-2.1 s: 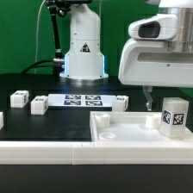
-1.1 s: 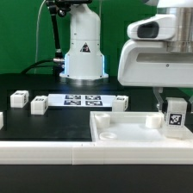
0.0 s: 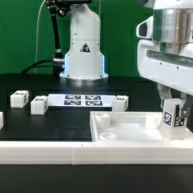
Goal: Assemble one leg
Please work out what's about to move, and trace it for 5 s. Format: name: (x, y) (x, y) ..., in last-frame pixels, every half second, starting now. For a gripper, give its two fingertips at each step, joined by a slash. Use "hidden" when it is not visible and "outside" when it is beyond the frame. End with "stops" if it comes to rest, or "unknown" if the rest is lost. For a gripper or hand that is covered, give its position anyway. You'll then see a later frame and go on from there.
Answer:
gripper: (170, 110)/(180, 115) (168, 108)/(184, 117) (158, 108)/(191, 117) (159, 109)/outside (159, 111)/outside (168, 112)/(185, 113) (166, 112)/(184, 114) (166, 111)/(180, 115) (169, 111)/(177, 115) (166, 109)/(182, 117) (161, 109)/(191, 116)

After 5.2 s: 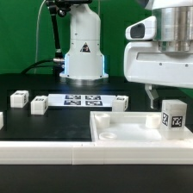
gripper: (160, 109)/outside (158, 110)/outside (158, 112)/(191, 110) (166, 111)/(183, 110) (163, 110)/(180, 112) (163, 109)/(177, 112) (166, 108)/(174, 112) (163, 106)/(181, 115) (158, 106)/(190, 112) (155, 108)/outside (155, 110)/(191, 110)

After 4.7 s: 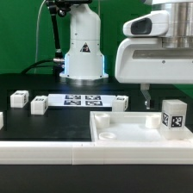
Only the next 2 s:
white table leg with tags: (173, 120) (172, 120) (171, 120) (168, 120) (162, 119)
white square tabletop: (135, 130) (134, 129) (133, 129) (131, 129) (128, 128)
gripper: (155, 108)/outside (155, 111)/(191, 110) (164, 111)/(181, 111) (161, 111)/(179, 111) (156, 110)/(173, 112)

